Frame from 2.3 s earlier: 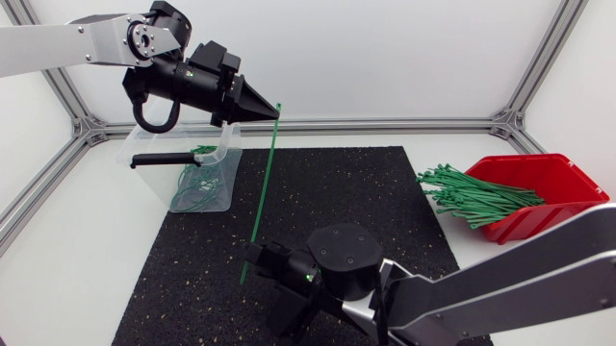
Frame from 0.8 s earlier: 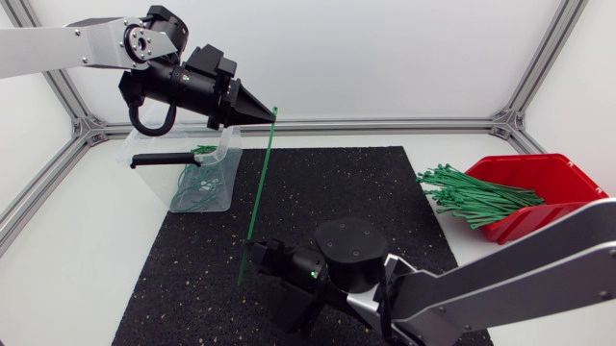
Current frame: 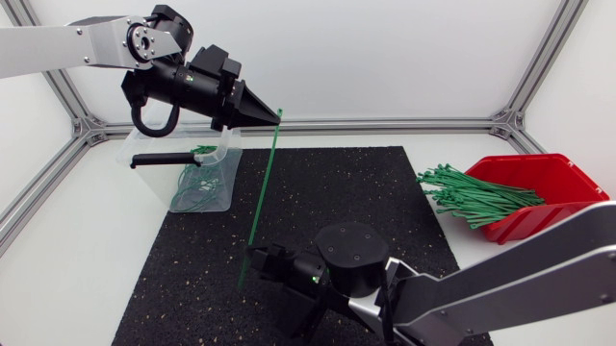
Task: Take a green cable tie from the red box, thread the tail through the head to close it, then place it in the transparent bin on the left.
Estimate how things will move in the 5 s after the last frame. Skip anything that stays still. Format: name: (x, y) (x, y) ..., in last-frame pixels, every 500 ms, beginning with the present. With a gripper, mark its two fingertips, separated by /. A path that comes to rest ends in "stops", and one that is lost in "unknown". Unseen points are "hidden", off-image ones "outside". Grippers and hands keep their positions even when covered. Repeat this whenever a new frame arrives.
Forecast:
green cable tie: (261, 201) (261, 200) (262, 198) (262, 203) (268, 206) (277, 208) (285, 209) (292, 213) (298, 217) (305, 221) (305, 210)
robot's left gripper: (281, 124)/(281, 124) (281, 124)/(281, 124) (281, 133)/(281, 133) (265, 138)/(265, 138) (257, 145)/(257, 145) (269, 153)/(269, 153) (281, 174)/(281, 174) (283, 172)/(283, 172) (286, 179)/(286, 179) (291, 188)/(291, 188) (292, 174)/(292, 174)
robot's right gripper: (253, 252)/(243, 249) (248, 254)/(245, 253) (242, 242)/(242, 242) (245, 244)/(245, 244) (258, 257)/(258, 257) (266, 274)/(266, 274) (276, 219)/(276, 219) (284, 212)/(284, 212) (295, 218)/(295, 218) (293, 221)/(293, 221) (296, 206)/(296, 206)

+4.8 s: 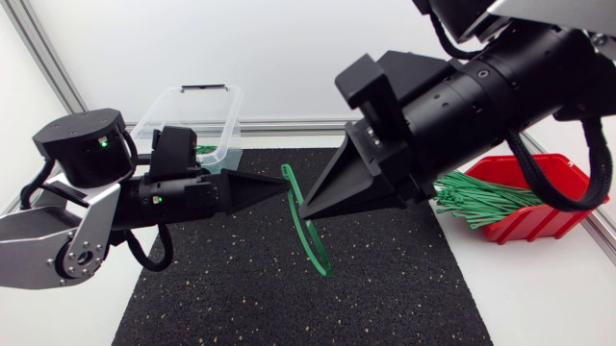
green cable tie: (305, 221) (305, 192) (306, 174) (307, 172) (307, 169) (303, 165) (302, 164) (303, 165) (304, 166) (307, 171) (309, 175)
robot's left gripper: (291, 187)/(291, 187) (293, 152)/(293, 152) (294, 135)/(294, 135) (304, 143)/(304, 143) (299, 140)/(299, 140) (297, 136)/(297, 136) (294, 135)/(294, 135) (295, 136)/(295, 136) (297, 136)/(297, 136) (299, 140)/(299, 140) (305, 147)/(305, 147)
robot's right gripper: (295, 219)/(295, 219) (288, 193)/(288, 193) (290, 178)/(290, 178) (297, 163)/(297, 163) (287, 148)/(287, 148) (282, 145)/(282, 145) (281, 143)/(281, 143) (281, 142)/(281, 142) (282, 145)/(282, 145) (285, 141)/(285, 141) (287, 139)/(287, 139)

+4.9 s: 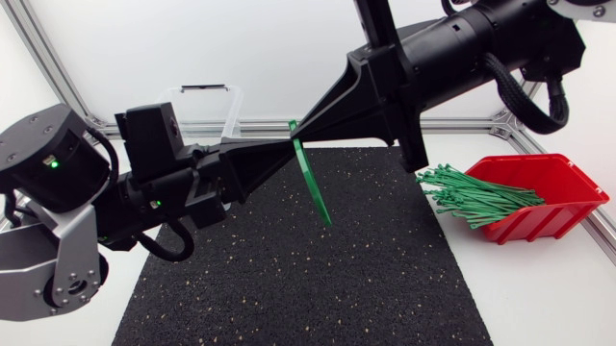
green cable tie: (309, 173) (309, 181) (311, 180) (309, 180) (309, 180) (308, 180) (307, 176) (305, 172) (307, 174) (309, 173) (290, 143)
robot's left gripper: (304, 145)/(304, 145) (302, 151)/(302, 151) (297, 150)/(297, 150) (298, 154)/(298, 154) (298, 154)/(298, 154) (297, 153)/(297, 153) (297, 153)/(297, 153) (300, 152)/(300, 152) (298, 154)/(298, 154) (298, 154)/(298, 154) (286, 129)/(286, 129)
robot's right gripper: (286, 139)/(286, 139) (290, 136)/(290, 136) (282, 135)/(289, 148) (295, 98)/(305, 117) (287, 119)/(295, 133) (271, 124)/(280, 138) (278, 128)/(279, 131) (277, 129)/(278, 129) (276, 132)/(276, 132) (278, 115)/(289, 130) (329, 97)/(341, 109)

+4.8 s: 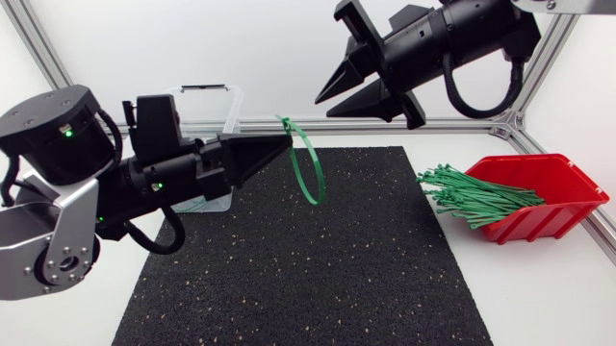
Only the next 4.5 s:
green cable tie: (304, 161) (269, 116) (194, 70) (180, 116) (198, 186) stops
robot's left gripper: (293, 142)/(293, 142) (256, 105)/(256, 105) (176, 59)/(176, 59) (150, 66)/(166, 69) (124, 75)/(170, 84) (90, 81)/(144, 89) (76, 102)/(133, 109) (64, 124)/(122, 127) (52, 150)/(112, 151) (58, 185)/(117, 187)
robot's right gripper: (309, 102)/(321, 116) (358, 115)/(372, 121) (393, 126)/(413, 125) (413, 118)/(459, 109) (452, 91)/(510, 86) (486, 86)/(550, 83) (499, 100)/(566, 99) (520, 109)/(594, 106) (501, 171)/(566, 167) (480, 209)/(536, 207)

